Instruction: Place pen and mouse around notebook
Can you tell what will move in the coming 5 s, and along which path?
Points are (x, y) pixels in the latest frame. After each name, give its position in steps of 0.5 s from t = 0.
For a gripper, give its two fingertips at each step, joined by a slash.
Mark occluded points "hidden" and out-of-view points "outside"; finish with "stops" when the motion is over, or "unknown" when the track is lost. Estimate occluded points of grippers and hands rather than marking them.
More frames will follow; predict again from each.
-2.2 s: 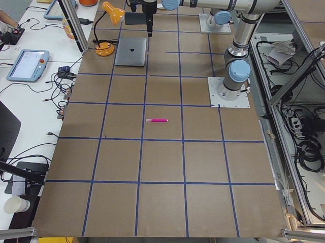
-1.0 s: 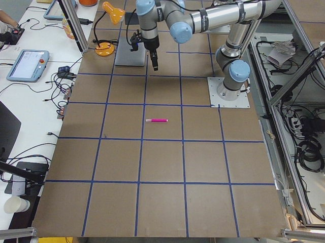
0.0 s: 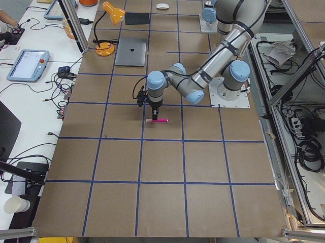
pink pen: (157, 120) (157, 120) (156, 114) (154, 96) (152, 77) (158, 64) (165, 54) stops
right gripper: (155, 120)/(155, 117) (154, 122)/(154, 119) (153, 117)/(153, 115) (152, 98)/(151, 96) (151, 79)/(149, 78) (158, 66)/(156, 65) (166, 55)/(163, 55) (166, 54)/(163, 53) (165, 52)/(163, 51) (164, 45)/(162, 44) (163, 38)/(161, 37)

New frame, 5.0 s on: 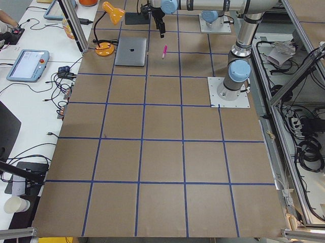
right gripper: (163, 37)/(161, 36) (159, 37)/(158, 36) (156, 37)/(155, 35) stops

